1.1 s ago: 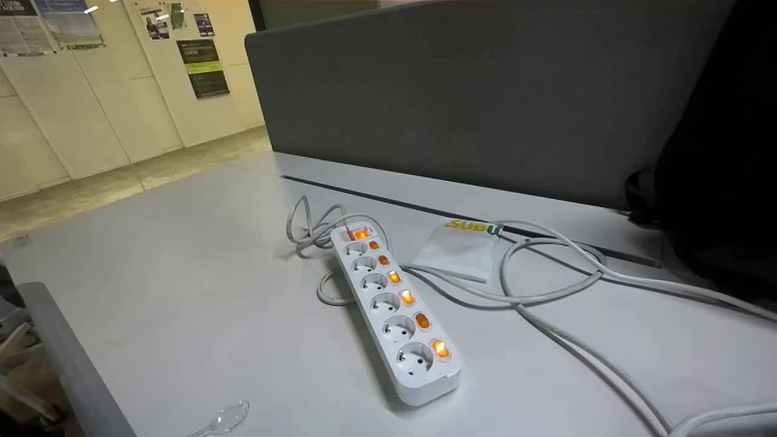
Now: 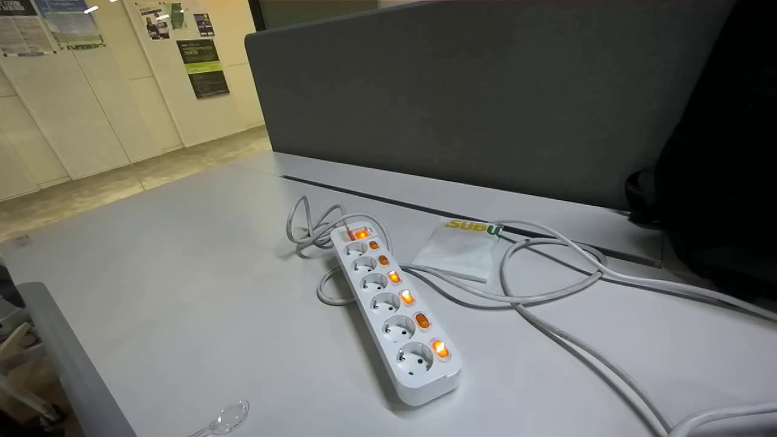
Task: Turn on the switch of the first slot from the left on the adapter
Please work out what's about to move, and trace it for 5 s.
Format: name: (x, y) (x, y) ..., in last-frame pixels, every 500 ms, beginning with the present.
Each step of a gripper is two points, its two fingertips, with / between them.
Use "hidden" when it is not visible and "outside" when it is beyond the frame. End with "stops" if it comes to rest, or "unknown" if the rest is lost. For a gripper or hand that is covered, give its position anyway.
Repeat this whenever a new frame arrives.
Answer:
black robot gripper: outside outside outside (211, 108)/(213, 106) (239, 115)/(242, 112) (282, 139)/(286, 136) (350, 195)/(352, 191) (362, 220)/(363, 216) (353, 224)/(353, 220) (356, 220)/(356, 216) (364, 224)/(364, 221)

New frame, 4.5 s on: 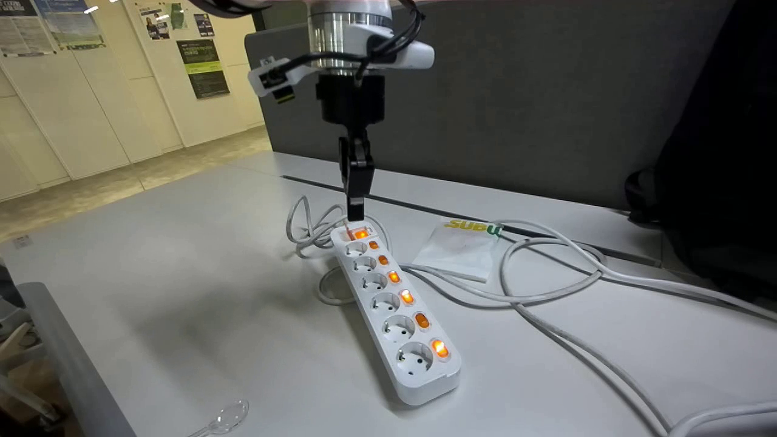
black robot gripper: (356, 220)/(356, 216) (364, 224)/(364, 220) (371, 228)/(371, 225) (365, 237)/(365, 233) (374, 243)/(374, 239) stops

